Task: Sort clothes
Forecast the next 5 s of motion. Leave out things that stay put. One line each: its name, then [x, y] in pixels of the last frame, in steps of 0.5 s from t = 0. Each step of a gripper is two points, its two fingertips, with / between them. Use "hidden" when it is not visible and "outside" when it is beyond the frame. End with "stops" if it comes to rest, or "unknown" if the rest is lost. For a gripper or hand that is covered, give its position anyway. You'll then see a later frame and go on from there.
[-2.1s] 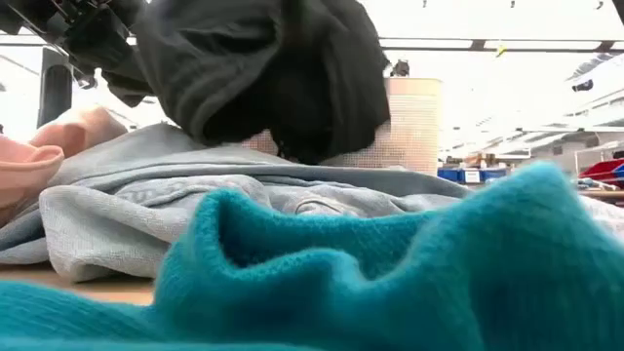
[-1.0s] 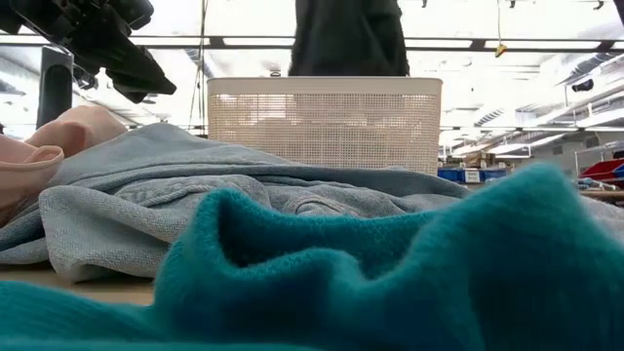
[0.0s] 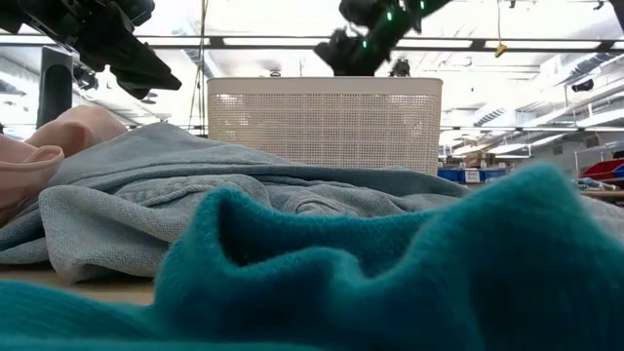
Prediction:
teal cloth with white tag: hidden hidden hidden hidden hidden hidden hidden hidden hidden [447, 117] [380, 84]
robot's right gripper: [330, 109]/[330, 109] [353, 171]/[353, 171] [350, 197]/[351, 198] [346, 120]/[354, 126] [391, 28]/[396, 41] [437, 13]/[441, 27] [451, 148]/[459, 154] [447, 242]/[454, 240] [469, 192]/[469, 192] [450, 58]/[450, 58] [371, 9]/[372, 9]

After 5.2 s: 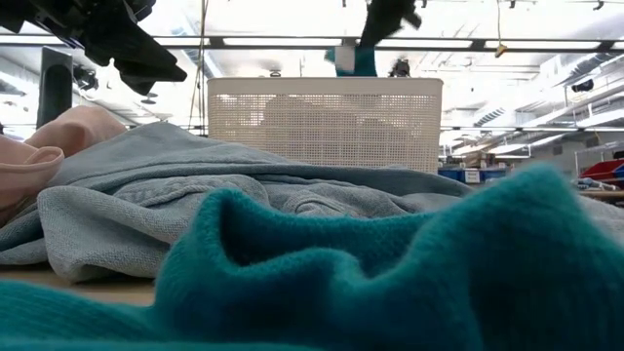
teal knit sock: [361, 278] [361, 278] [361, 278] [361, 278] [361, 278] [361, 278] [361, 278] [317, 264] [159, 168] [229, 2] hidden
robot's left gripper: [184, 76]/[174, 63] [187, 70]/[177, 56] [190, 63]/[181, 45] [191, 70]/[179, 48] [182, 45]/[164, 16] [92, 46]/outside outside outside outside outside [263, 34]/[263, 34]
robot's right gripper: [362, 50]/[363, 51] [356, 89]/[361, 91] [384, 71]/[390, 74] [445, 55]/[452, 60] [504, 104]/[511, 112] [513, 83]/[514, 98] [587, 63]/[576, 92] outside/[621, 92] [586, 62]/[571, 89] [487, 106]/[486, 119] [474, 84]/[474, 102]

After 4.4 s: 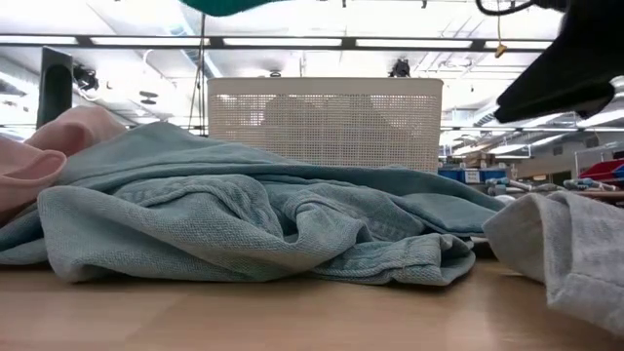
pink sock: [78, 135] [78, 135] [78, 135] [78, 135] [78, 135] [78, 135] [78, 135] [78, 135] [129, 92] [233, 51] [308, 37]
robot's left gripper: outside [264, 24]/[264, 24] [265, 59]/[267, 58] [263, 85]/[269, 79] [244, 21]/[246, 11] [178, 75]/[178, 63] [121, 138]/[120, 128] [86, 170]/[85, 168] [154, 46]/[154, 46] outside outside
robot's right gripper: [495, 103]/[493, 115] [474, 85]/[474, 103] [454, 102]/[454, 113] [411, 121]/[414, 129] [410, 122]/[413, 130] [411, 122]/[413, 130] [412, 122]/[414, 131] [412, 122]/[415, 131] [412, 122]/[415, 131] [412, 121]/[414, 130] [411, 115]/[413, 126]

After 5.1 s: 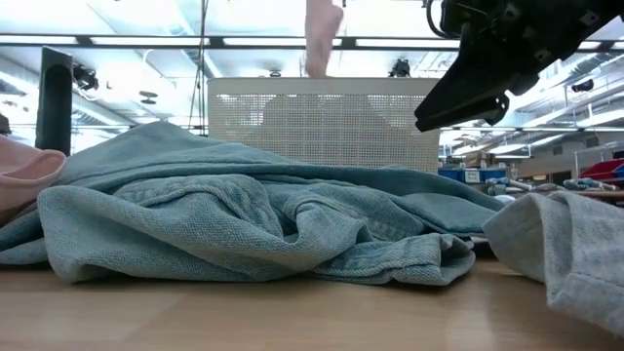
yellow shirt: hidden hidden hidden hidden hidden hidden hidden hidden hidden [29, 73] [86, 69]
white striped sock: hidden hidden hidden hidden hidden hidden hidden hidden hidden [96, 107] [167, 112]
robot's left gripper: outside [333, 89]/[333, 89] [327, 177]/[335, 170] [324, 138]/[333, 130] [279, 36]/[287, 26] [191, 5]/outside [78, 74]/[82, 60] outside outside [11, 4]/[11, 4] outside

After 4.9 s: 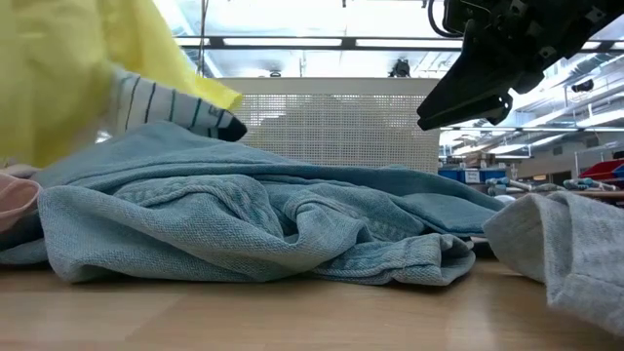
yellow shirt: [83, 70] [100, 65] [133, 61] [185, 60] [296, 68] [323, 83] [324, 96] [316, 101] stops
white striped sock: [164, 110] [181, 118] [197, 122] [211, 125] stops
robot's left gripper: outside outside outside outside outside outside [316, 110]/[316, 110] [304, 173]/[307, 171] [305, 152]/[312, 145] [322, 92]/[327, 82] [319, 118]/[320, 117]
robot's right gripper: [416, 112]/[417, 123] [416, 112]/[417, 123] [416, 112]/[417, 123] [416, 112]/[417, 123] [426, 107]/[426, 120] [414, 120]/[416, 129] [407, 126]/[408, 135] [406, 128]/[408, 136] [401, 136]/[403, 143] stops

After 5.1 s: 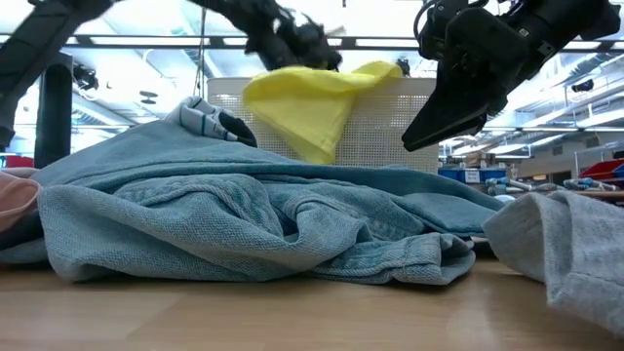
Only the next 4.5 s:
yellow shirt: [317, 104] [317, 105] [322, 105] [328, 105] [334, 105] [339, 105] [343, 102] [343, 102] [343, 105] [342, 119]
robot's left gripper: [321, 133]/[322, 133] [319, 196]/[319, 196] [330, 121]/[330, 121] [342, 61]/[342, 61] [351, 123]/[351, 123] [333, 193]/[333, 193] [341, 152]/[341, 152] [359, 79]/[359, 79] [361, 105]/[361, 105] [344, 191]/[344, 191]

